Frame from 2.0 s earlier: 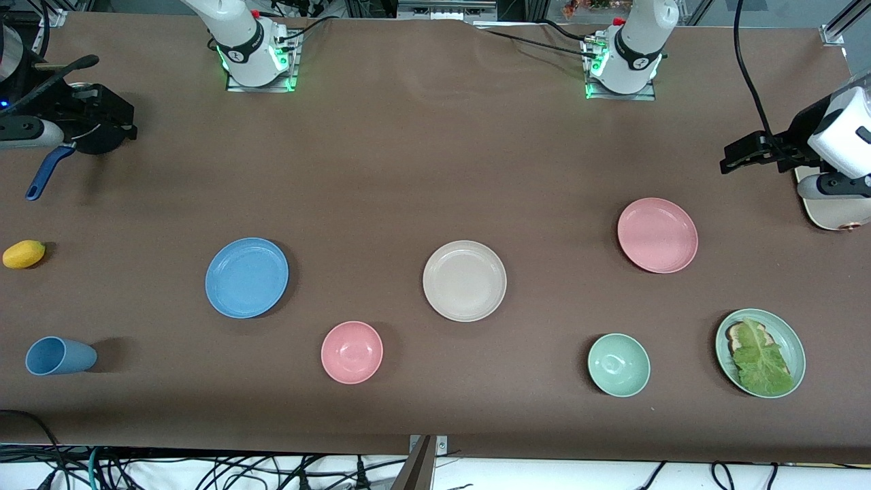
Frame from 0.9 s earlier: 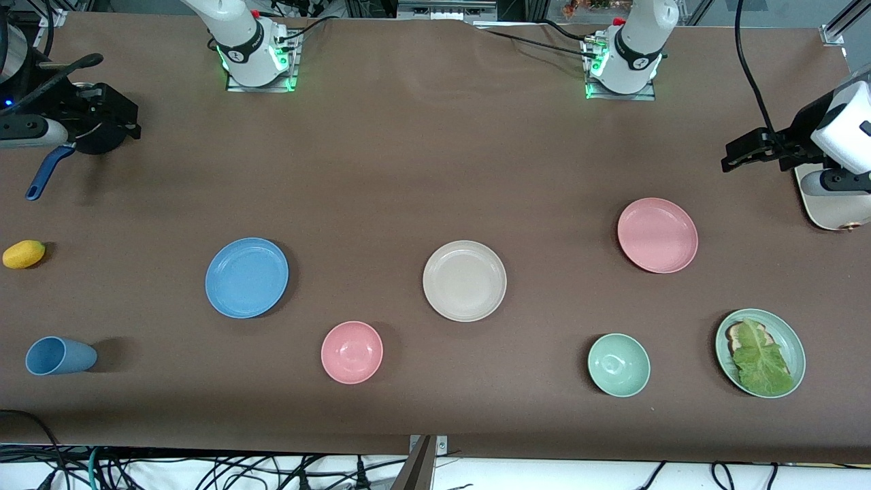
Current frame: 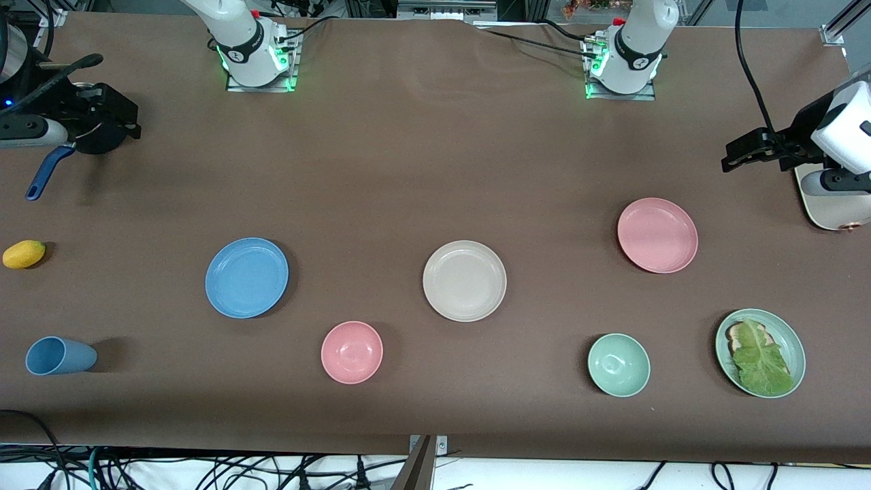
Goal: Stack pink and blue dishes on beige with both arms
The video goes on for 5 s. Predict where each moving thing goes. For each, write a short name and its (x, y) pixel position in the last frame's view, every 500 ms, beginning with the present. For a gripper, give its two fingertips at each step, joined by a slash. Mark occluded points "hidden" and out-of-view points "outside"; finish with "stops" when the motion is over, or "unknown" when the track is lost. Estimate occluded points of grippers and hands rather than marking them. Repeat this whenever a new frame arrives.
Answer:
robot's left gripper: (725, 165)/(779, 165) (725, 166)/(778, 165) (715, 173)/(767, 173) (682, 205)/(728, 205) (694, 221)/(734, 223) (697, 222)/(729, 227) (688, 228)/(717, 237) (680, 233)/(706, 246) (682, 234)/(707, 248) (678, 234)/(696, 244) (685, 239)/(687, 240)

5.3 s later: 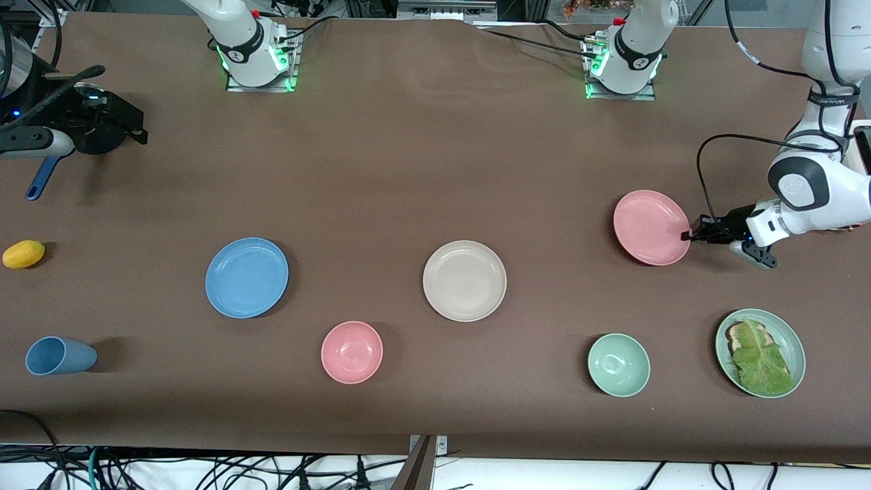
pink plate: (652, 227) (602, 241) (546, 256) (495, 270) (470, 276) stops
robot's left gripper: (683, 237)/(684, 238) (656, 247)/(657, 247) (580, 255)/(581, 255) (532, 266)/(533, 266) (502, 271)/(504, 271) (495, 268)/(496, 267) (504, 266)/(506, 266) (503, 271)/(519, 270) (514, 270)/(547, 268) (597, 253)/(638, 255) (685, 239)/(730, 243)
robot's right gripper: (86, 142)/(143, 139) (87, 144)/(144, 140) (93, 147)/(149, 143) (113, 177)/(166, 173) (130, 205)/(180, 202) (153, 234)/(199, 232) (177, 261)/(219, 259) (177, 269)/(215, 267) (183, 280)/(217, 278) (196, 280)/(212, 280) (203, 279)/(205, 279)

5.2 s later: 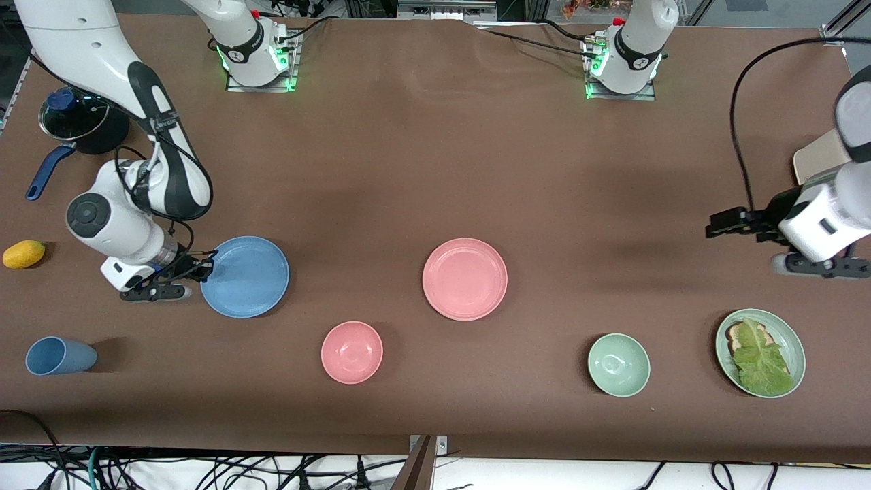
blue plate: (245, 276) (266, 278) (352, 271) (438, 264) (464, 262) (465, 271) (465, 278) stops
robot's left gripper: (710, 231)/(757, 235) (757, 213)/(815, 219) (751, 175)/(809, 179) (761, 156)/(819, 154) (754, 149)/(812, 149) (749, 156)/(806, 156) stops
robot's right gripper: (200, 279)/(203, 279) (213, 284)/(215, 283) (330, 265)/(332, 265) (406, 256)/(408, 257) (424, 253)/(425, 253) (428, 261)/(429, 262) (418, 264)/(433, 267) (359, 263)/(397, 267) (238, 236)/(287, 241) (139, 187)/(191, 185) (99, 155)/(155, 150)

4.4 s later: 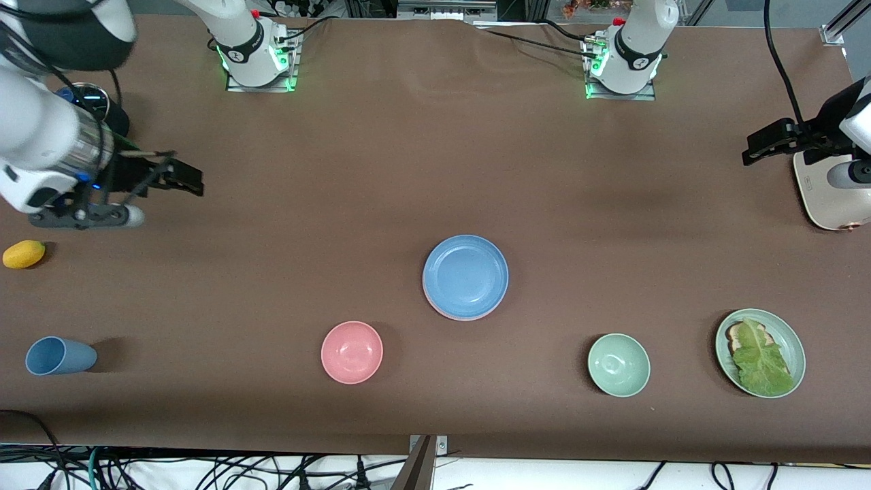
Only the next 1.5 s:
robot's right gripper: (147, 191)/(198, 190) (101, 157)/(157, 152) (96, 154)/(153, 148) (95, 154)/(151, 149)

